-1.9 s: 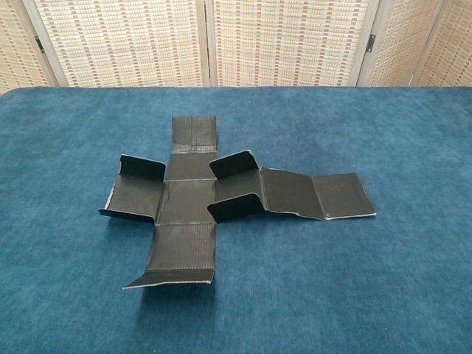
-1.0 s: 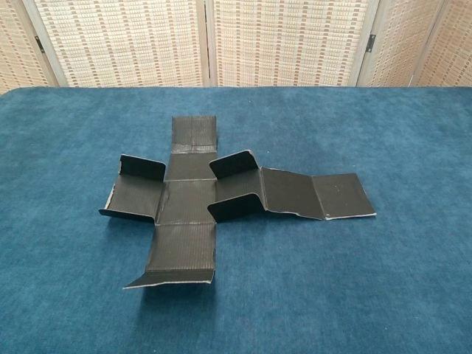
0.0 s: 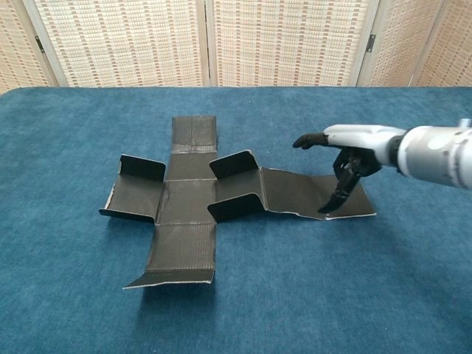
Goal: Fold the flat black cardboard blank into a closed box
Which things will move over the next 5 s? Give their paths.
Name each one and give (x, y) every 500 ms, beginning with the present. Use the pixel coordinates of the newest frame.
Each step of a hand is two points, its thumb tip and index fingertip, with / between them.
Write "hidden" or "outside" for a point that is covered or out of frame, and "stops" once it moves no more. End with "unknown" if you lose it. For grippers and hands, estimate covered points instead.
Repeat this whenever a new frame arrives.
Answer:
black cardboard box: (215, 199) (215, 199) (213, 199) (205, 201) (198, 204) (196, 204) (191, 211) (192, 214) (188, 204) (183, 199) (174, 189)
left robot hand: outside outside outside (16, 170)/(39, 97) (66, 188)/(96, 121) (95, 208)/(126, 139) (117, 214)/(148, 141) (134, 226)/(165, 155) (138, 237)/(164, 169) (142, 241)/(162, 178) (133, 230)/(149, 171)
right robot hand: (319, 212)/(294, 146) (300, 219)/(280, 159) (288, 218)/(272, 164) (277, 213)/(263, 162) (274, 212)/(257, 161) (273, 212)/(252, 160) (260, 200)/(223, 152) (247, 181)/(191, 145) (230, 172)/(166, 143) (215, 179)/(146, 132) (238, 166)/(174, 100)

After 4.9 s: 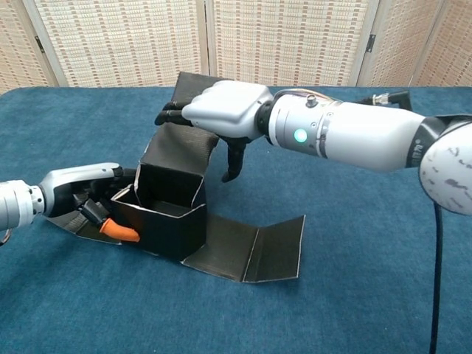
black cardboard box: (180, 195) (151, 167) (134, 123) (119, 91) (118, 105) (134, 130) (159, 181) (166, 190) (172, 198) stops
left robot hand: (137, 237)/(156, 176) (116, 201)/(122, 153) (102, 149)/(111, 118) (91, 113)/(101, 92) (93, 139)/(96, 102) (112, 167)/(125, 118) (140, 221)/(159, 164) (143, 236)/(163, 173) (146, 250)/(167, 181) (147, 253)/(169, 183) (148, 255)/(169, 184)
right robot hand: (224, 180)/(156, 122) (291, 112)/(245, 11) (267, 93)/(239, 5) (232, 76)/(215, 0) (170, 71)/(127, 0) (179, 127)/(100, 7) (203, 190)/(124, 114) (205, 210)/(135, 150) (206, 225)/(142, 179) (205, 224)/(141, 186) (202, 225)/(151, 195)

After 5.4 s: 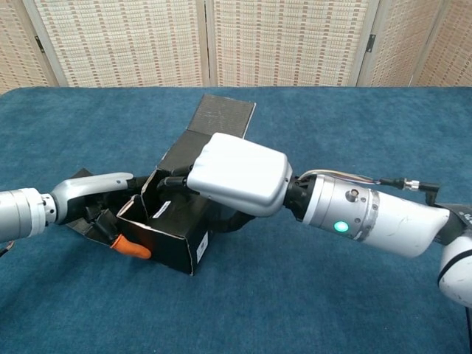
black cardboard box: (173, 200) (170, 196) (170, 195) (169, 193) stops
left robot hand: (149, 255)/(170, 184) (150, 250)/(168, 181) (153, 249)/(168, 181) (153, 246)/(165, 180) (154, 245)/(165, 180) (153, 244)/(164, 180) (151, 242)/(162, 179) (146, 243)/(160, 171) (122, 229)/(144, 150) (99, 204)/(120, 121) (90, 196)/(109, 113)
right robot hand: (204, 224)/(158, 194) (214, 221)/(165, 188) (219, 215)/(164, 177) (232, 223)/(182, 192) (231, 229)/(184, 199) (228, 235)/(185, 206) (226, 230)/(185, 201) (227, 220)/(165, 177) (239, 211)/(182, 134) (253, 231)/(237, 150) (217, 240)/(225, 168)

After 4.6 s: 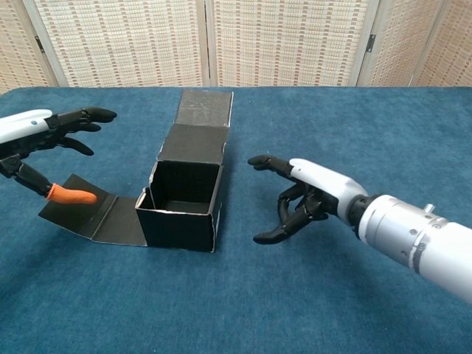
black cardboard box: (169, 192) (167, 192) (164, 177) (156, 112) (161, 79) (173, 106) (169, 138) (172, 147) (179, 157) (183, 166) (182, 168)
left robot hand: (95, 199)/(116, 115) (89, 195)/(108, 113) (80, 178)/(92, 92) (101, 224)/(119, 169) (112, 212)/(129, 169) (112, 143)/(124, 94) (115, 134)/(137, 88) (128, 150)/(153, 119) (143, 174)/(164, 158) (149, 186)/(167, 178) (148, 184)/(164, 185)
right robot hand: (254, 239)/(249, 161) (207, 241)/(219, 169) (187, 214)/(204, 156) (176, 142)/(198, 104) (182, 110)/(205, 81) (196, 144)/(216, 105) (188, 177)/(203, 127) (187, 194)/(199, 139) (194, 208)/(202, 149) (197, 219)/(202, 158) (195, 223)/(201, 162)

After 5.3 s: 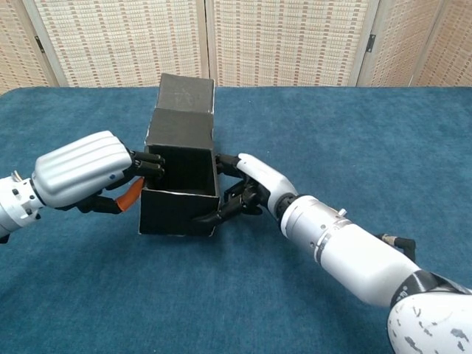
black cardboard box: (181, 165) (181, 158) (178, 176) (174, 177) (178, 179) (183, 181) (182, 181) (185, 175) (189, 160) (188, 158) (174, 187)
left robot hand: (145, 179)/(160, 183) (132, 202)/(172, 135) (113, 186)/(146, 110) (112, 202)/(139, 129) (122, 225)/(147, 155) (141, 230)/(160, 165) (149, 231)/(167, 172) (157, 225)/(167, 168) (160, 213)/(166, 154) (163, 207)/(167, 147) (160, 216)/(166, 159)
right robot hand: (193, 221)/(200, 160) (193, 210)/(202, 153) (191, 227)/(196, 160) (202, 238)/(207, 165) (227, 183)/(238, 106) (249, 109)/(265, 32) (256, 113)/(271, 38) (265, 133)/(281, 68) (250, 145)/(260, 92) (206, 139)/(207, 87) (158, 150)/(156, 90)

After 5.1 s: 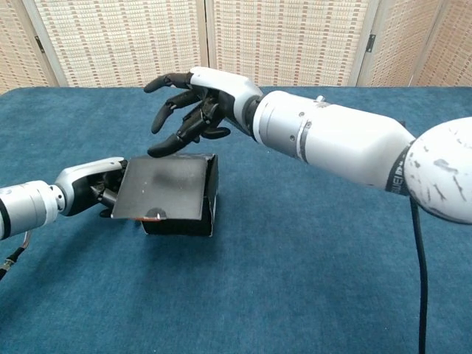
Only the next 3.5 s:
black cardboard box: (171, 193) (170, 196) (175, 198) (177, 194) (178, 191) (185, 190) stops
left robot hand: (159, 218)/(165, 161) (155, 223)/(162, 164) (139, 226)/(150, 157) (94, 207)/(117, 135) (74, 190)/(96, 111) (66, 189)/(89, 108) outside outside
right robot hand: (149, 153)/(145, 90) (178, 191)/(153, 118) (186, 202)/(158, 134) (192, 209)/(167, 166) (191, 201)/(182, 178) (246, 158)/(225, 110) (316, 127)/(288, 51) outside

